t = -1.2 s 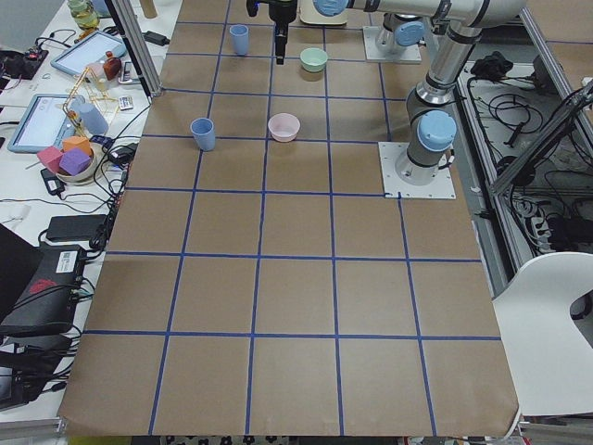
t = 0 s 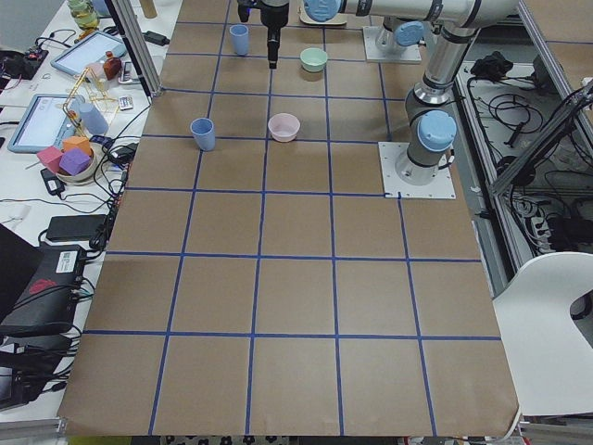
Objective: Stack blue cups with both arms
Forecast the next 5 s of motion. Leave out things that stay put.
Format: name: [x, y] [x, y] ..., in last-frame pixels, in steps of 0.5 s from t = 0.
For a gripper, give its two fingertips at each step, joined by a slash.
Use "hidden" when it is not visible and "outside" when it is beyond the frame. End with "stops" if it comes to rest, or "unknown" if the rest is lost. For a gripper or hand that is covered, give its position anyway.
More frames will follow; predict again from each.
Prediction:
blue cup: [204, 133] [204, 133] [204, 133] [205, 128] [205, 123] [215, 111] [231, 95] [246, 82] stops
right gripper: [272, 69]/[272, 64] [237, 95]/[238, 90] [204, 119]/[206, 113] [205, 116]/[206, 111] [205, 113]/[206, 109] [215, 103]/[216, 99] [231, 87]/[231, 83] [245, 73]/[245, 68] [251, 67]/[251, 61] [262, 65]/[262, 60] [274, 64]/[274, 59]

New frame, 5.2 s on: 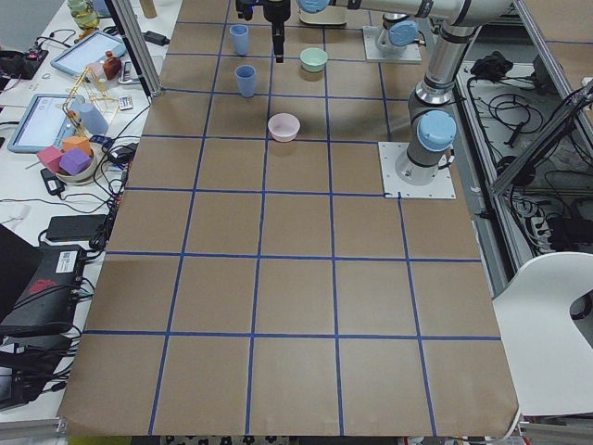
blue cup: [239, 39] [239, 39] [239, 39] [237, 33] [239, 41] [241, 50] [243, 61] [245, 70] stops
left gripper: outside outside [238, 33]/[239, 28] [236, 26]/[237, 23] [239, 33]/[239, 30] [241, 41]/[241, 37] [243, 47]/[243, 43] [245, 52]/[245, 47] outside outside outside

